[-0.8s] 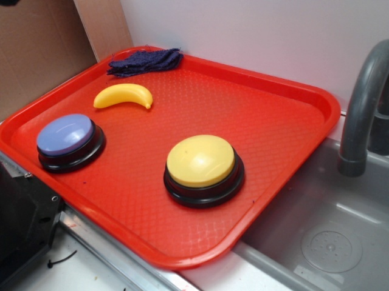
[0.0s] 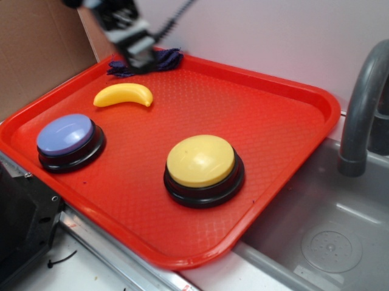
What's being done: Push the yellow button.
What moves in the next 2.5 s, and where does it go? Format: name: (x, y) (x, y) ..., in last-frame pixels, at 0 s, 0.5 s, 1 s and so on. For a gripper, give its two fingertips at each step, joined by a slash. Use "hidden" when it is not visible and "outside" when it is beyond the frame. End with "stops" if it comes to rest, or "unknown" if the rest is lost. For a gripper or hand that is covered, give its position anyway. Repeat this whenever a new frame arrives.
robot's right gripper: (129, 38)/(150, 64) (203, 112)/(212, 147) (206, 140)/(215, 177) (199, 134)/(208, 170) (188, 93)/(199, 128) (181, 76)/(192, 109)

